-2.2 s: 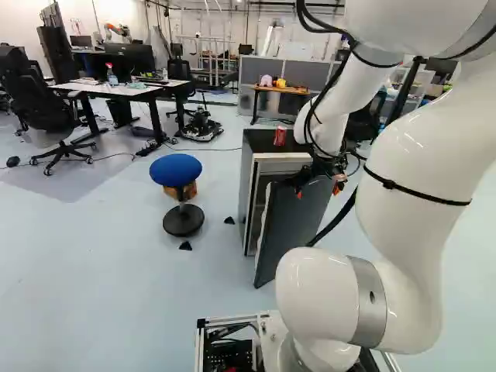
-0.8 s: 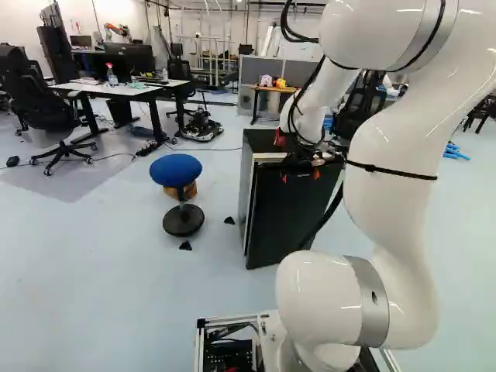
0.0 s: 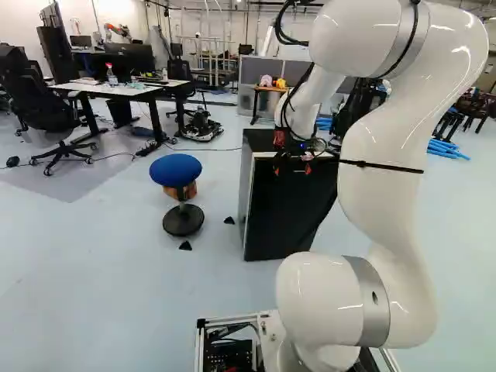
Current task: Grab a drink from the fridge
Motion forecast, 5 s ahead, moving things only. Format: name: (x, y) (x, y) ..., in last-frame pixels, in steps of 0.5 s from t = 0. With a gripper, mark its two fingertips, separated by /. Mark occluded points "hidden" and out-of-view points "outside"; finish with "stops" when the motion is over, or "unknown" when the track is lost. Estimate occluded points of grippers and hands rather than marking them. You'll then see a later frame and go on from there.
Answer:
robot's right gripper: (277, 173)/(305, 172) (278, 176)/(306, 176) (279, 178)/(308, 179) (279, 172)/(308, 172) (276, 161)/(305, 161) (270, 144)/(298, 144) (270, 133)/(298, 134) (272, 126)/(301, 129) (271, 133)/(299, 135) stops

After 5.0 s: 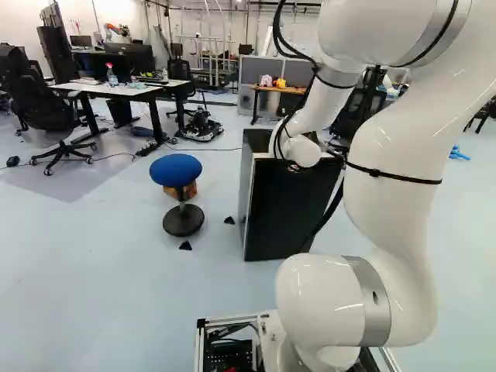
robot's right gripper: (271, 132)/(298, 134) (270, 130)/(297, 133) (269, 131)/(296, 133) (269, 133)/(294, 135) (268, 132)/(293, 134) (269, 132)/(292, 134) (275, 131)/(285, 132) (276, 124)/(286, 125) (276, 125)/(285, 125) (274, 126)/(284, 127) (271, 131)/(281, 132)

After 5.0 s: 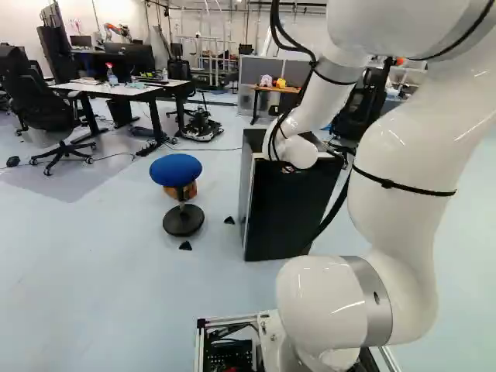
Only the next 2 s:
red soda can: hidden hidden (272, 160) (271, 168) (271, 172)
robot's right gripper: (271, 131)/(281, 132) (267, 141)/(278, 142) (265, 153)/(277, 154) (264, 163)/(276, 163) (263, 167)/(276, 167)

